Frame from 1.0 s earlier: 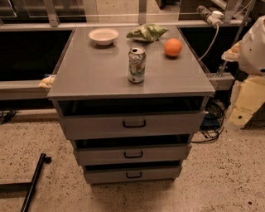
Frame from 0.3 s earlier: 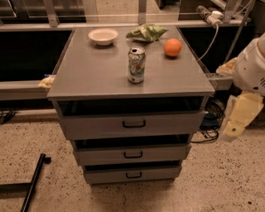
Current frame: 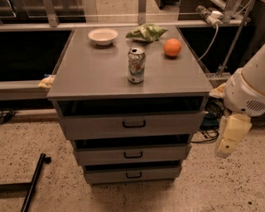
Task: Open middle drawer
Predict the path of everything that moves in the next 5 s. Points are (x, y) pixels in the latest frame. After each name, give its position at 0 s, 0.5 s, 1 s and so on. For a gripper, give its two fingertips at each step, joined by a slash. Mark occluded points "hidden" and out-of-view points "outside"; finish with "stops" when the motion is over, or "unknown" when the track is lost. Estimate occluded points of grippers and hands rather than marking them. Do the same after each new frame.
robot gripper: (209, 94)/(221, 157) (204, 99)/(215, 161) (191, 114)/(200, 172) (173, 126)/(183, 177) (167, 132)/(178, 181) (163, 136)/(174, 185) (159, 140)/(171, 188) (160, 141)/(171, 188) (162, 140)/(172, 185) (161, 140)/(171, 183) (160, 139)/(170, 180)

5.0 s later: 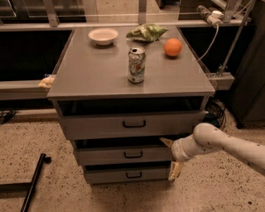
grey drawer with black handle: (132, 152) (132, 152) (132, 152) (132, 152) (132, 152) (132, 153) (132, 153) (132, 157) (132, 161) (132, 164) (132, 165)
robot gripper: (160, 139)/(170, 180) (160, 138)/(170, 178) (161, 138)/(170, 177) (163, 138)/(171, 178) (165, 140)/(172, 178) (166, 140)/(173, 179) (167, 141)/(174, 180) (171, 145)/(179, 183) (176, 152)/(185, 191) (178, 156)/(187, 195) (180, 159)/(189, 199)

